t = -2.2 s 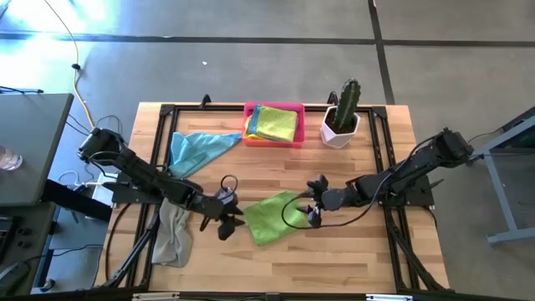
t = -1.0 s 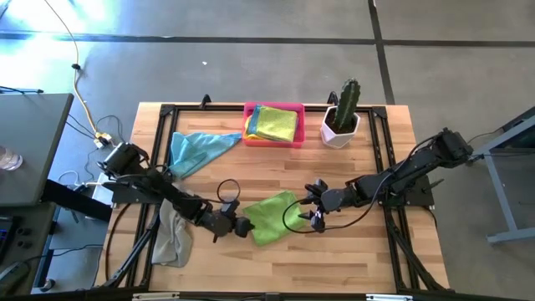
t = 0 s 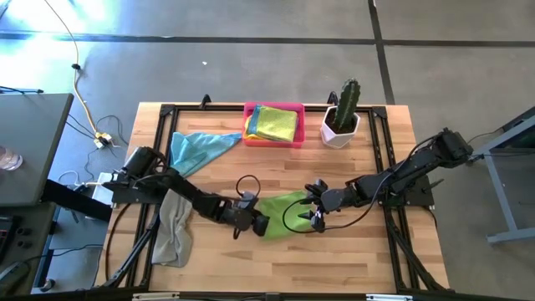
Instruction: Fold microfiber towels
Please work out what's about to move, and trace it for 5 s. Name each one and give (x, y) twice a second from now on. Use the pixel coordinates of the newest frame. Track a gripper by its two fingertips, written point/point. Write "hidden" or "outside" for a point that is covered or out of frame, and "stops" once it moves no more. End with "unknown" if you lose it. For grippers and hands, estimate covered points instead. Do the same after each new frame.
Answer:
green microfiber towel: (279, 214) (280, 210) (285, 177) (290, 145) (289, 130) (284, 127) (278, 124) stops
robot's left gripper: (264, 211)/(269, 215) (266, 204)/(266, 204) (276, 171)/(276, 171) (288, 130)/(288, 130) (275, 109)/(275, 109) (256, 114)/(256, 114) (254, 117)/(254, 117) (250, 118)/(254, 122) (245, 120)/(250, 127) (251, 120)/(253, 129) (259, 119)/(260, 127)
robot's right gripper: (298, 216)/(300, 204) (298, 216)/(300, 204) (298, 216)/(300, 204) (298, 216)/(300, 204) (298, 216)/(300, 204) (298, 216)/(300, 204) (298, 216)/(300, 204) (298, 216)/(300, 204) (298, 216)/(300, 204) (297, 214)/(299, 202) (290, 188)/(295, 177)

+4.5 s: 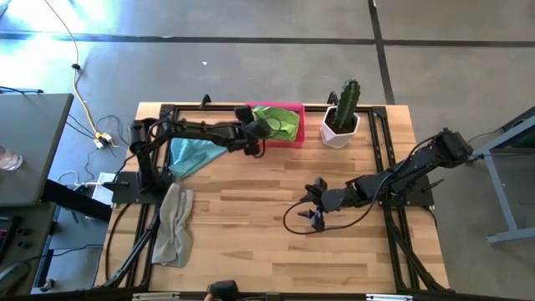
robot's left gripper: (251, 120)/(253, 129) (259, 119)/(260, 127) (250, 166)/(253, 176) (242, 202)/(244, 213) (238, 199)/(239, 210) (235, 192)/(237, 203) (229, 186)/(231, 196) (229, 185)/(231, 196) (229, 185)/(231, 196) (231, 180)/(232, 190) (213, 176)/(212, 186)
robot's right gripper: (297, 214)/(299, 202) (290, 188)/(295, 177) (279, 155)/(285, 146) (276, 147)/(282, 141) (271, 144)/(278, 138) (284, 116)/(292, 111) (274, 133)/(279, 127) (279, 138)/(284, 133) (293, 110)/(300, 105) (273, 137)/(278, 130) (277, 170)/(280, 161)

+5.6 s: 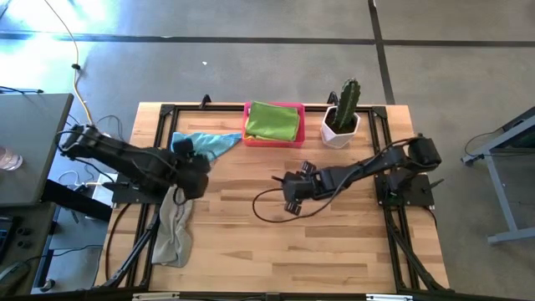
blue microfiber towel: (197, 150) (197, 150) (197, 150) (199, 152) (218, 170) (231, 186) stops
robot's left gripper: (199, 161)/(202, 171) (198, 149)/(205, 156) (195, 155)/(202, 161) (204, 163)/(211, 168) (217, 184)/(223, 190) (236, 218)/(239, 225) (243, 216)/(243, 226) (249, 200)/(249, 210) (258, 191)/(258, 202) (247, 185)/(249, 195) (222, 194)/(224, 204)
robot's right gripper: (287, 191)/(290, 182) (270, 194)/(275, 186) (265, 193)/(269, 185) stops

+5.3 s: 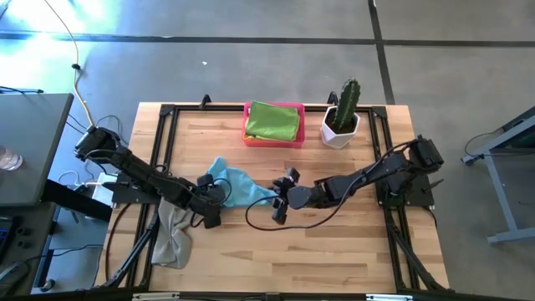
blue microfiber towel: (232, 186) (243, 195) (249, 201) (251, 206) (252, 207) (252, 207) (253, 209) (259, 216) (260, 238) (260, 252) (263, 230)
robot's left gripper: (222, 198)/(224, 207) (238, 212)/(239, 221) (249, 220)/(249, 225) (260, 234)/(260, 235) (256, 230)/(256, 234) (256, 227)/(256, 236) (257, 231)/(257, 232) (265, 238)/(265, 238) (266, 243)/(266, 243) (261, 233)/(260, 233) (261, 226)/(261, 226)
robot's right gripper: (263, 197)/(267, 188) (266, 209)/(268, 199) (273, 215)/(276, 206) (275, 217)/(277, 208) (276, 217)/(279, 208) (276, 217)/(279, 208) (276, 217)/(279, 208) (276, 217)/(279, 208) (280, 227)/(281, 217) (283, 228)/(283, 217) (277, 220)/(278, 209)

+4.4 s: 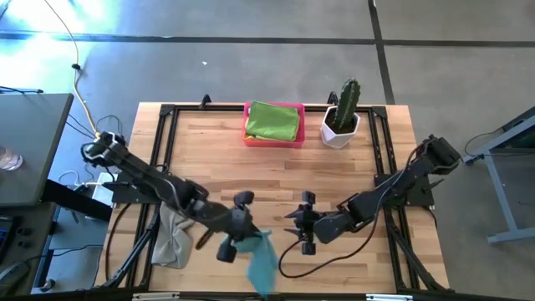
blue microfiber towel: (259, 258) (262, 230) (264, 232) (266, 242) (266, 247) (266, 246) stops
robot's left gripper: (261, 238)/(261, 238) (260, 226)/(260, 226) (265, 229)/(265, 229) (269, 227)/(269, 227) (267, 233)/(267, 234) (266, 235)/(266, 235) (266, 235)/(266, 235) stops
robot's right gripper: (284, 228)/(284, 217) (278, 222)/(279, 211) (272, 221)/(273, 209) (272, 229)/(272, 217) (272, 228)/(272, 216) (272, 235)/(272, 217) (273, 238)/(272, 221) (273, 236)/(273, 218) (271, 230)/(271, 216) (271, 230)/(271, 217) (272, 236)/(271, 223)

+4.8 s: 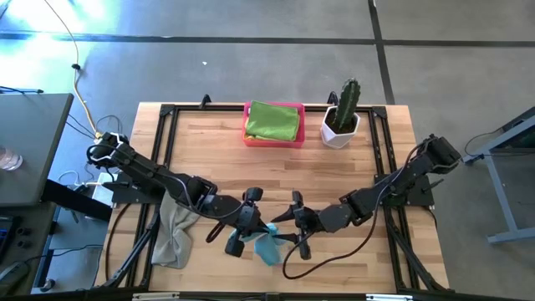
blue microfiber towel: (266, 242) (267, 241) (269, 240) (275, 236) (285, 227) (287, 229) (289, 230) (289, 234) (289, 240) (279, 235) (273, 231)
robot's left gripper: (270, 231)/(270, 231) (270, 231)/(270, 231) (270, 232)/(270, 232) (271, 225)/(268, 234) (279, 216)/(277, 229) (289, 221)/(287, 233) (287, 226)/(287, 230) (287, 228)/(287, 229) (286, 231)/(286, 231) (277, 222)/(277, 222) (276, 215)/(276, 215)
robot's right gripper: (272, 235)/(271, 222) (271, 235)/(270, 222) (271, 228)/(271, 228) (272, 225)/(272, 225) (282, 221)/(282, 221) (286, 229)/(286, 229) (288, 231)/(288, 231) (290, 235)/(288, 226) (295, 230)/(294, 220) (296, 231)/(295, 223) (299, 228)/(299, 224)

